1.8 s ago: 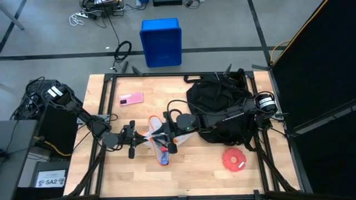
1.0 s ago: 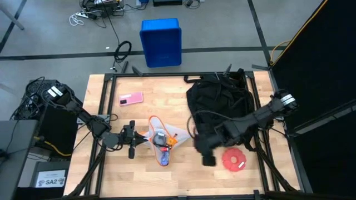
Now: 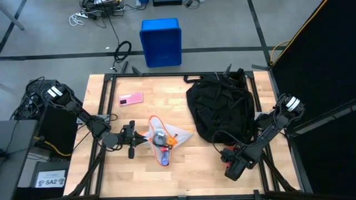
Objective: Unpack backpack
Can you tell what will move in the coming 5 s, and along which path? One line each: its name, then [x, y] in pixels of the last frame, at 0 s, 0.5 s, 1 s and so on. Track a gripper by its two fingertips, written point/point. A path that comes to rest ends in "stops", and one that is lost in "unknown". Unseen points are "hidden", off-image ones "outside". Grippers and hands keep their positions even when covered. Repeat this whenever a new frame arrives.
red flower-shaped disc: [234, 159] [223, 156] [185, 168] [171, 153] [160, 141] stops
robot's right gripper: [229, 169]/[233, 159] [219, 168]/[220, 162] [188, 184]/[185, 177] [167, 157]/[163, 152] [165, 147]/[161, 140] [169, 146]/[165, 140] [170, 143]/[167, 137] [183, 151]/[181, 143] [176, 149]/[175, 142] [172, 150]/[171, 143] [172, 143]/[172, 143]

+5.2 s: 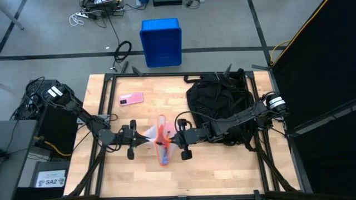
red flower-shaped disc: [162, 139] [167, 140] [171, 134] [167, 134] [167, 137] [165, 137] [169, 137] [169, 138] stops
small blue bottle: [165, 156] [163, 156] [164, 149] [158, 147] [157, 146] [159, 145] [167, 148] [168, 152] [167, 154] stops
robot's left gripper: [150, 140]/[150, 140] [148, 141]/[148, 141] [142, 134]/[142, 134] [141, 134]/[141, 134] [142, 137]/[142, 137] [142, 137]/[142, 137] [140, 136]/[141, 140] [151, 129]/[152, 138] [174, 126]/[174, 134] [180, 124]/[180, 132] [180, 126]/[179, 130]
robot's right gripper: [170, 141]/[170, 141] [178, 135]/[178, 135] [188, 131]/[188, 131] [185, 130]/[185, 130] [189, 129]/[189, 129] [186, 126]/[186, 126] [184, 125]/[184, 125] [181, 128]/[181, 128] [180, 130]/[180, 130] [180, 132]/[180, 132] [180, 133]/[180, 133]

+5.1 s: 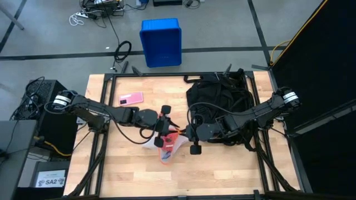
robot's left gripper: [180, 127]/[179, 130] [180, 132]/[180, 132] [181, 121]/[181, 121] [181, 135]/[181, 135] [175, 138]/[175, 139] [173, 138]/[172, 140] [176, 136]/[174, 142] [176, 140]/[173, 147] [177, 135]/[175, 142] [175, 128]/[174, 135] [175, 124]/[174, 131]
robot's right gripper: [180, 133]/[180, 133] [181, 134]/[181, 134] [180, 137]/[180, 137] [180, 137]/[180, 137] [180, 137]/[180, 137] [180, 137]/[180, 137] [180, 137]/[180, 137] [180, 137]/[180, 137] [179, 137]/[179, 137] [181, 142]/[181, 141] [181, 142]/[181, 142]

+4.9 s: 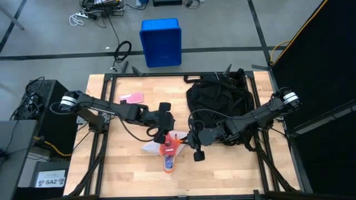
robot's left gripper: [175, 121]/[174, 128] [175, 135]/[172, 142] [180, 135]/[178, 142] [180, 134]/[180, 135] [178, 133]/[178, 133] [178, 133]/[178, 133] [176, 130]/[176, 130] [176, 130]/[176, 130] [174, 130]/[174, 130] [174, 130]/[174, 130] [177, 136]/[177, 137]
robot's right gripper: [181, 142]/[181, 142] [180, 139]/[180, 139] [180, 139]/[180, 139] [180, 139]/[180, 139] [182, 141]/[182, 138] [184, 143]/[183, 138] [187, 145]/[186, 139] [182, 147]/[181, 142] [182, 150]/[181, 146] [182, 150]/[181, 149] [182, 149]/[182, 149]

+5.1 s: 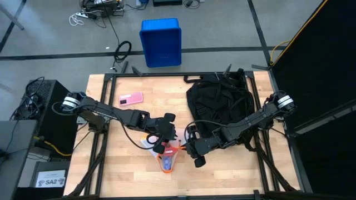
mesh zipper pouch with orange trim: [165, 143] [164, 144] [164, 144] [164, 143] [165, 142] [165, 141] [164, 139] [167, 137] [166, 133] stops
red flower-shaped disc: [168, 147] [166, 146] [167, 146] [168, 145] [167, 145] [165, 145] [162, 142] [162, 137] [160, 134] stops
small blue bottle: [167, 162] [165, 161] [163, 161] [164, 160] [164, 160] [163, 159] [161, 156] [155, 144] [153, 139] stops
robot's left gripper: [177, 137]/[177, 138] [181, 136]/[179, 142] [180, 140]/[179, 142] [178, 137]/[178, 137] [176, 138]/[176, 138] [168, 135]/[168, 135] [151, 141]/[151, 141] [131, 140]/[131, 140] [122, 136]/[122, 136] [128, 142]/[128, 142] [131, 144]/[131, 144]
robot's right gripper: [181, 148]/[181, 148] [179, 143]/[179, 143] [177, 143]/[177, 143] [180, 145]/[180, 143] [182, 145]/[182, 144] [180, 142]/[180, 142] [181, 137]/[181, 137] [191, 130]/[191, 130] [208, 121]/[208, 121] [208, 123]/[208, 123] [174, 142]/[173, 135]

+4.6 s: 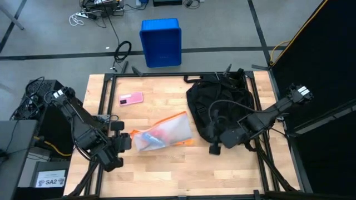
mesh zipper pouch with orange trim: [164, 133] [164, 134] [164, 135] [164, 136] [164, 137] [162, 141] [159, 139] [157, 133] [161, 139] [164, 145] [165, 145]
red flower-shaped disc: [159, 134] [159, 135] [160, 136] [161, 138] [161, 139] [161, 141] [159, 139] [154, 135] [154, 140] [156, 145] [157, 145]
small blue bottle: [152, 139] [153, 141] [154, 143] [156, 145] [157, 145] [158, 145] [157, 145] hidden hidden hidden hidden
robot's left gripper: [130, 143]/[130, 143] [132, 145]/[132, 145] [134, 148]/[134, 148] [134, 151]/[134, 151] [133, 152]/[133, 152] [120, 149]/[120, 149] [119, 145]/[119, 145] [128, 136]/[128, 136] [125, 147]/[125, 147] [128, 154]/[128, 154] [129, 156]/[129, 156]
robot's right gripper: [200, 130]/[200, 129] [165, 139]/[164, 130] [160, 129]/[159, 119] [166, 124]/[164, 116] [171, 125]/[169, 118] [187, 122]/[187, 122] [184, 123]/[184, 123] [164, 101]/[164, 101] [183, 150]/[183, 150] [194, 163]/[192, 156] [214, 119]/[216, 113]

